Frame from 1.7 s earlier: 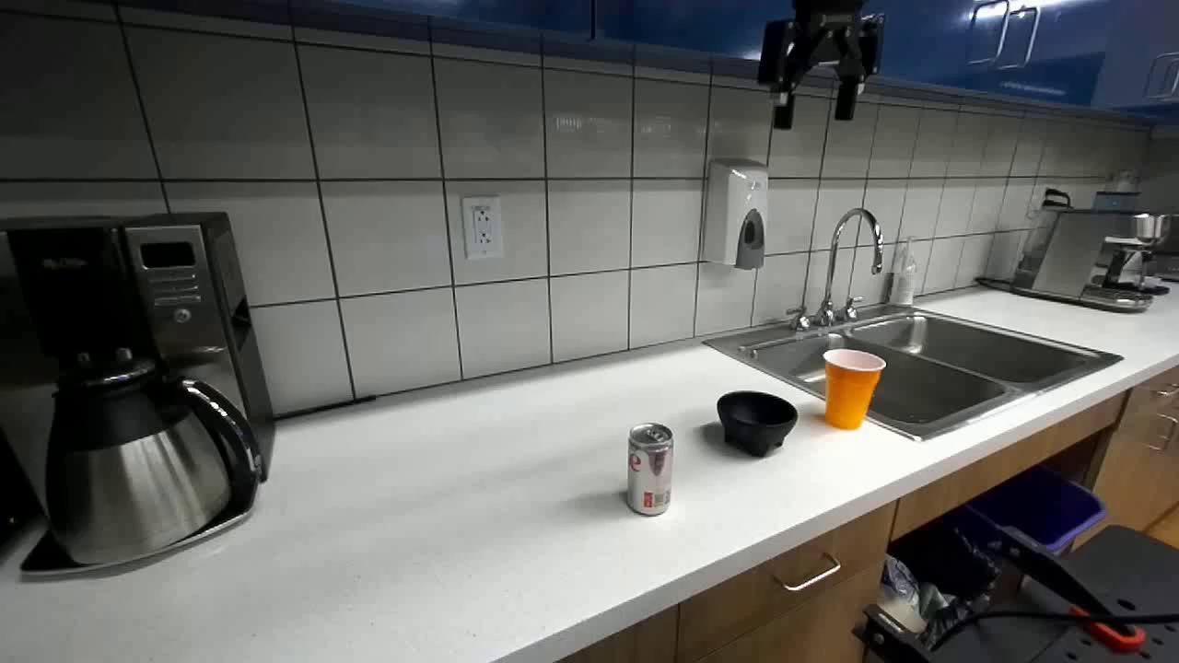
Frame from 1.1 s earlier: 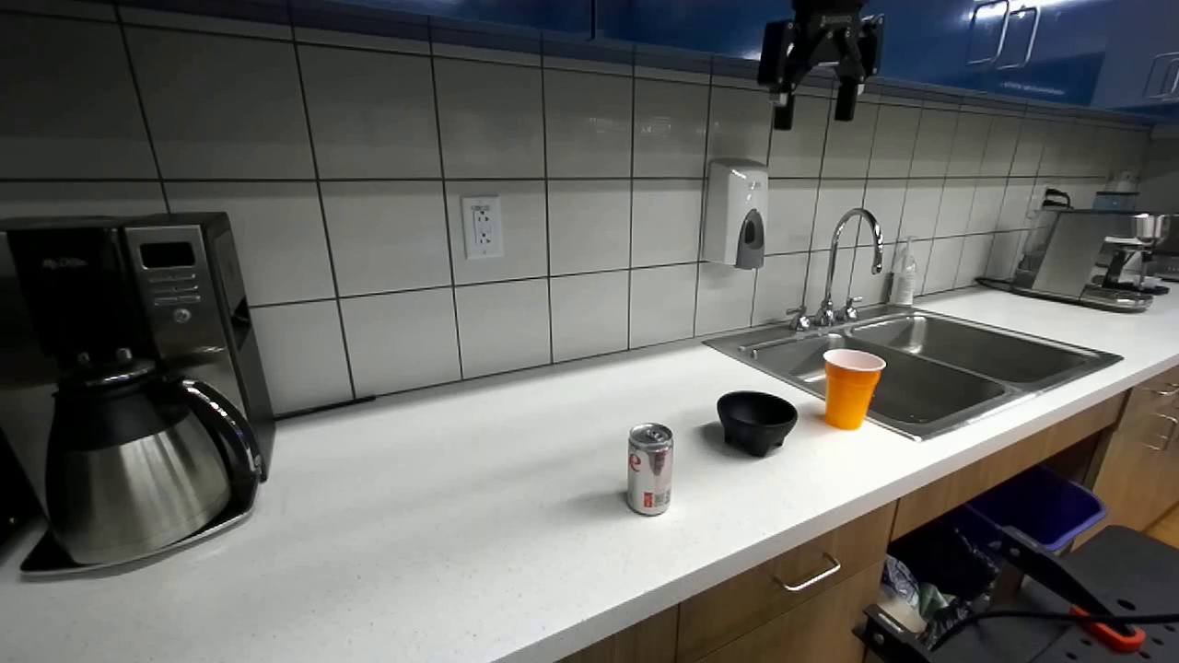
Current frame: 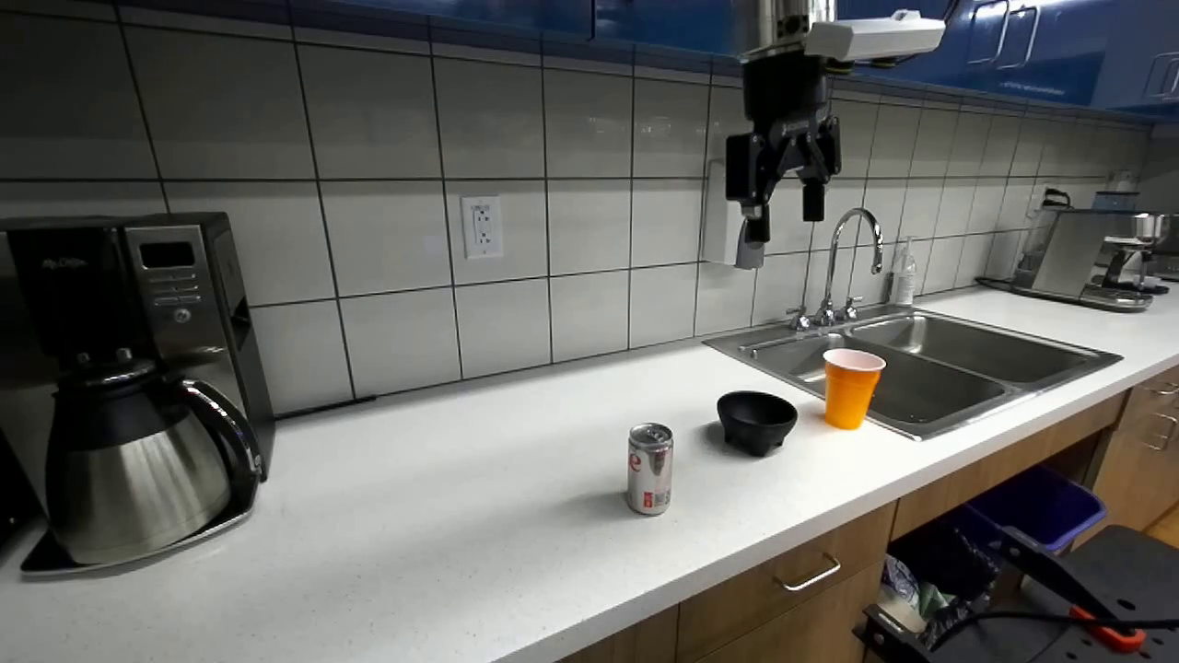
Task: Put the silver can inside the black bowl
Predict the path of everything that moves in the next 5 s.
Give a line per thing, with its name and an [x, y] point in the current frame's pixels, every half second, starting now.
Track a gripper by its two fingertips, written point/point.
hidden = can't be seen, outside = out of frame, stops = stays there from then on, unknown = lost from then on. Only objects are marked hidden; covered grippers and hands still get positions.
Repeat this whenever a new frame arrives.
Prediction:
gripper: [809, 220]/[763, 240] [769, 271]/[727, 294] [740, 329]/[697, 356] [704, 363]/[658, 391] [678, 388]/[632, 418] [676, 405]/[633, 436] [678, 414]/[634, 446] [668, 417]/[624, 448] [670, 425]/[627, 456] [673, 436]/[631, 468] [671, 449]/[630, 483]

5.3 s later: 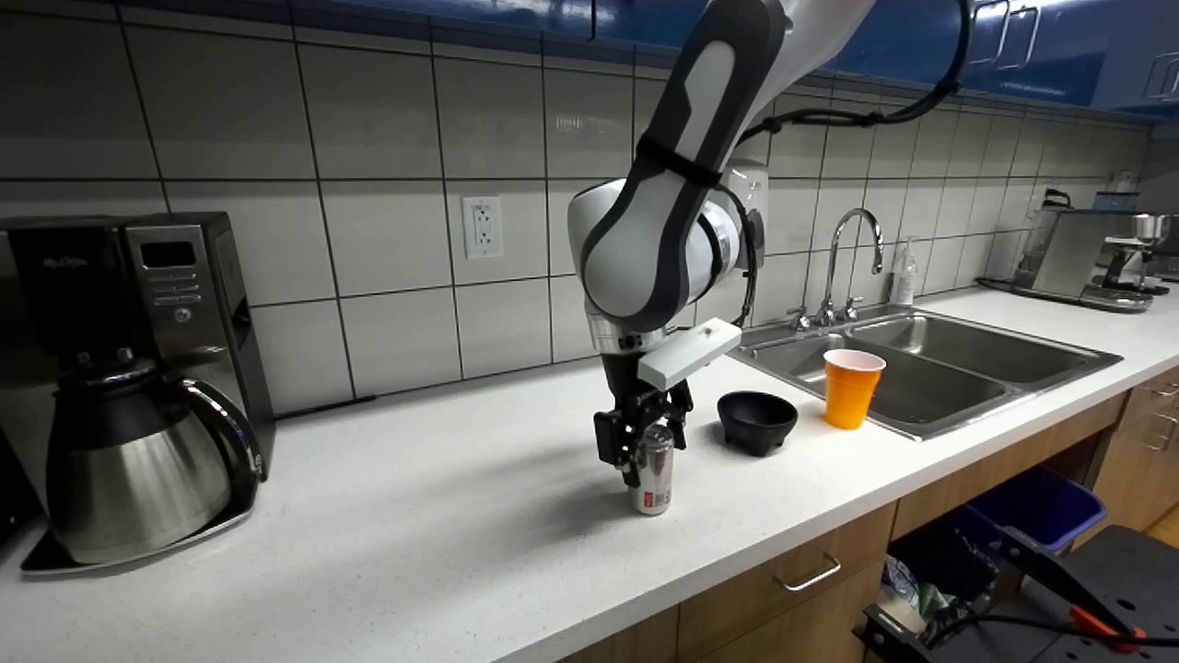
silver soda can: [650, 470] [650, 470] [650, 470] [652, 468] [661, 440] [703, 395] [750, 370] [777, 370] [768, 389] [765, 393] [761, 397]
gripper: [674, 448]/[635, 483] [672, 448]/[633, 484] [670, 449]/[633, 485] [666, 457]/[640, 482] [674, 434]/[647, 457] [717, 384]/[689, 405] [767, 363]/[738, 381] [795, 363]/[765, 381] [788, 381]/[758, 399] [776, 390]/[747, 408] [774, 395]/[743, 410]

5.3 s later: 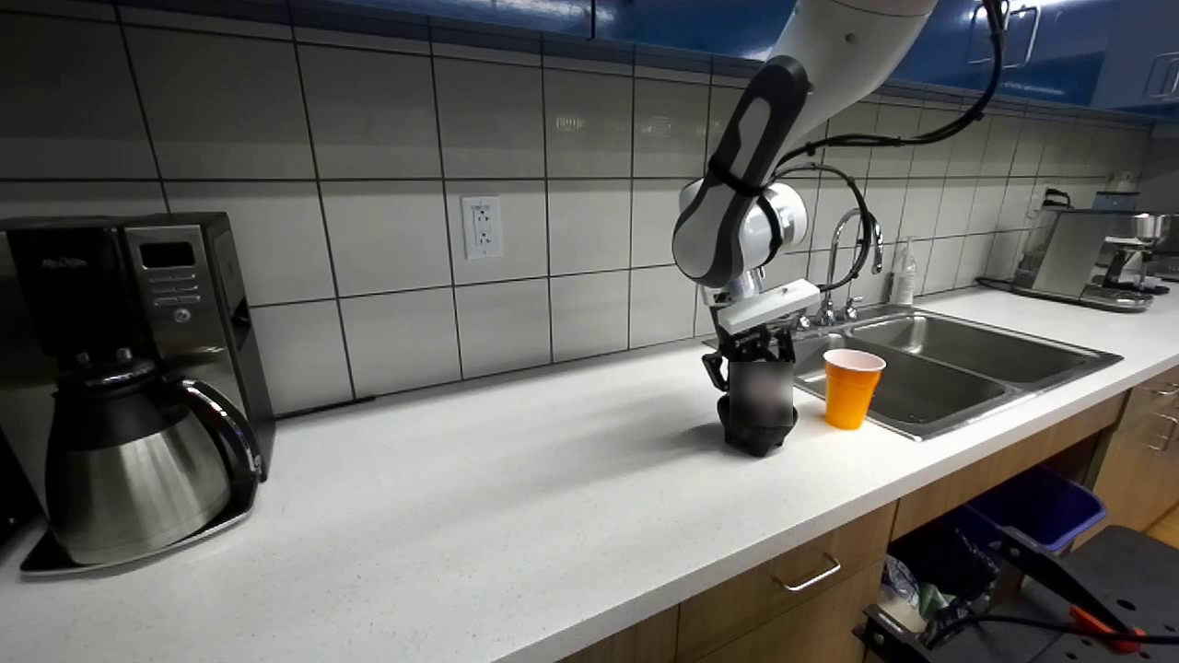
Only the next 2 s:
gripper: [777, 394]/[745, 409] [777, 395]/[746, 409] [773, 397]/[741, 410] [776, 396]/[739, 411] [769, 376]/[722, 396]

